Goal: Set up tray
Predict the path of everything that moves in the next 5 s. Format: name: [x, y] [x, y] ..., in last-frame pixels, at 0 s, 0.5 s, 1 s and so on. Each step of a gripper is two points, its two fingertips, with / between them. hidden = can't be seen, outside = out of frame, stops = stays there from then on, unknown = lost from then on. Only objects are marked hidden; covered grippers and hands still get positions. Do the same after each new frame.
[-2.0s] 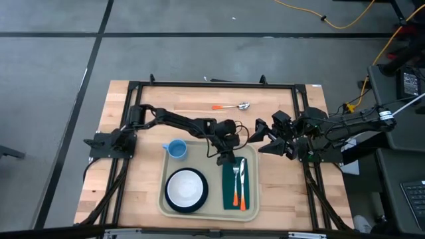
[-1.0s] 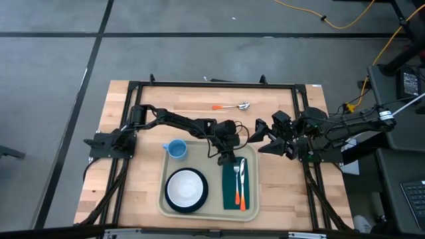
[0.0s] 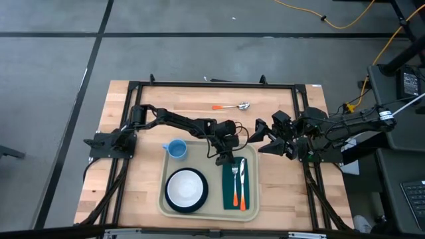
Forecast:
robot's left gripper: [234, 163]/[234, 163] [234, 163]/[234, 163] [234, 163]/[234, 164] [234, 162]/[234, 164] [237, 162]/[236, 164] [237, 160]/[236, 162] [242, 129]/[241, 131] [210, 92]/[209, 95] [182, 81]/[182, 85] [173, 84]/[173, 87] [170, 82]/[170, 85]
robot's right gripper: [258, 150]/[248, 142] [258, 150]/[248, 141] [258, 150]/[248, 141] [258, 150]/[248, 141] [258, 150]/[248, 141] [258, 150]/[248, 141] [254, 144]/[246, 133] [249, 128]/[246, 116] [247, 115]/[246, 105] [253, 97]/[253, 87] [260, 80]/[260, 71]

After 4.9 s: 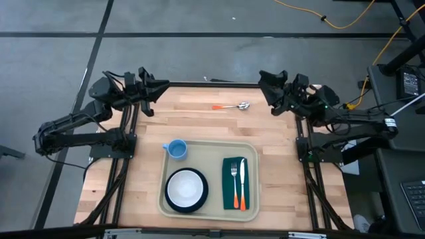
robot's left gripper: [169, 81]/[170, 84] [170, 83]/[170, 86] [170, 83]/[170, 86] [172, 86]/[172, 89] [172, 88]/[173, 91] [173, 89]/[173, 92] stops
robot's right gripper: [259, 81]/[260, 72] [255, 81]/[256, 71] [242, 74]/[248, 70] [247, 80]/[255, 80] [242, 101]/[251, 101] [246, 99]/[255, 99] [250, 110]/[259, 110] [244, 103]/[252, 105] [244, 105]/[252, 106] [251, 98]/[260, 98] [250, 104]/[258, 104]

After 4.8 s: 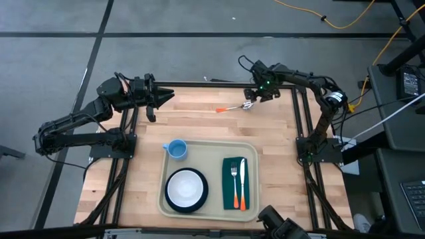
orange-handled spoon: [235, 107] [235, 107] [235, 107] [235, 107] [233, 107] [231, 108] [226, 106] [233, 105] [242, 121] [245, 137] [239, 143]
robot's left gripper: [174, 92]/[174, 95] [174, 92]/[174, 94] [174, 91]/[174, 94] [174, 92]/[174, 94] [174, 92]/[174, 94] [174, 92]/[174, 94] [174, 92]/[174, 94] [178, 98]/[178, 100] [198, 107]/[197, 110] [206, 122]/[202, 125] [210, 134]/[207, 134]
robot's right gripper: [251, 102]/[260, 102] [249, 104]/[258, 104] [248, 105]/[256, 106] [247, 103]/[252, 104] [246, 105]/[250, 105] [245, 107]/[248, 108] [240, 103]/[240, 103] [244, 92]/[244, 92] [261, 114]/[261, 114] [261, 126]/[261, 126] [254, 131]/[254, 131]

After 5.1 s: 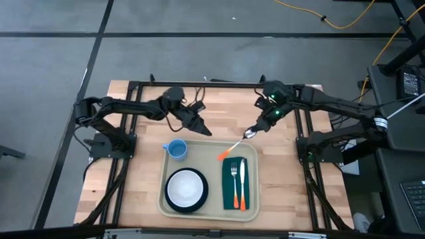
orange-handled spoon: [238, 143] [232, 143] [232, 145] [229, 146] [226, 147] [225, 147] [225, 147] [225, 147] [225, 144] [224, 140] [224, 135]
robot's left gripper: [211, 135]/[209, 135] [217, 147]/[215, 147] [216, 151]/[216, 151] [217, 151]/[217, 152] [220, 154]/[219, 154] [222, 155]/[222, 156] [222, 155]/[222, 155] [222, 155]/[222, 155] [224, 153]/[224, 153] [223, 146]/[223, 146] [221, 145]/[221, 145]
robot's right gripper: [252, 131]/[252, 131] [246, 130]/[246, 129] [245, 131]/[245, 131] [242, 132]/[242, 132] [239, 133]/[239, 133] [238, 133]/[238, 133] [238, 133]/[238, 133] [237, 134]/[237, 134] [236, 135]/[237, 133] [238, 136]/[239, 133] [244, 122]/[246, 119]

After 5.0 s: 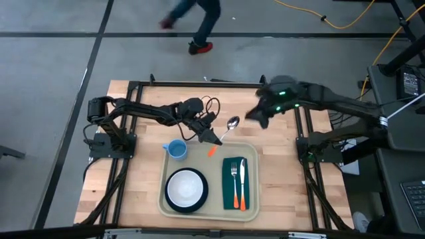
orange-handled spoon: [224, 135] [229, 145] [233, 156] [230, 165] [233, 159] [232, 156] [230, 154] [231, 150] [234, 144] stops
robot's left gripper: [221, 145]/[221, 145] [235, 154]/[235, 154] [235, 163]/[235, 163] [229, 174]/[229, 174] [237, 169]/[237, 169] [236, 175]/[236, 175] [237, 165]/[237, 165] [230, 155]/[230, 155] [235, 153]/[235, 153] [235, 153]/[235, 153] [237, 149]/[237, 149]
robot's right gripper: [244, 122]/[246, 119] [245, 99]/[247, 96] [244, 95]/[246, 92] [242, 89]/[243, 85] [242, 89]/[243, 86] [242, 90]/[243, 86] [244, 110]/[244, 107] [245, 121]/[244, 118] [248, 121]/[247, 118] [248, 127]/[247, 121] [247, 129]/[245, 122]

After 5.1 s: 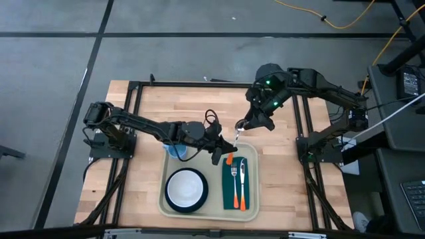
orange-handled spoon: [235, 142] [235, 144] [236, 145] [239, 150] [241, 156] [235, 168] [227, 173] [227, 178] [227, 183] [226, 186] [226, 187]
robot's left gripper: [237, 149]/[237, 149] [237, 151]/[237, 151] [237, 152]/[237, 152] [235, 154]/[236, 158] [198, 125]/[200, 135] [167, 120]/[170, 129] [159, 121]/[162, 130] [155, 117]/[158, 126] stops
robot's right gripper: [245, 129]/[244, 123] [242, 130]/[241, 124] [243, 127]/[243, 126] [245, 131]/[245, 130] [245, 133]/[245, 132] [235, 147]/[235, 147] [227, 153]/[227, 153] [228, 159]/[228, 159] [228, 164]/[228, 164] stops

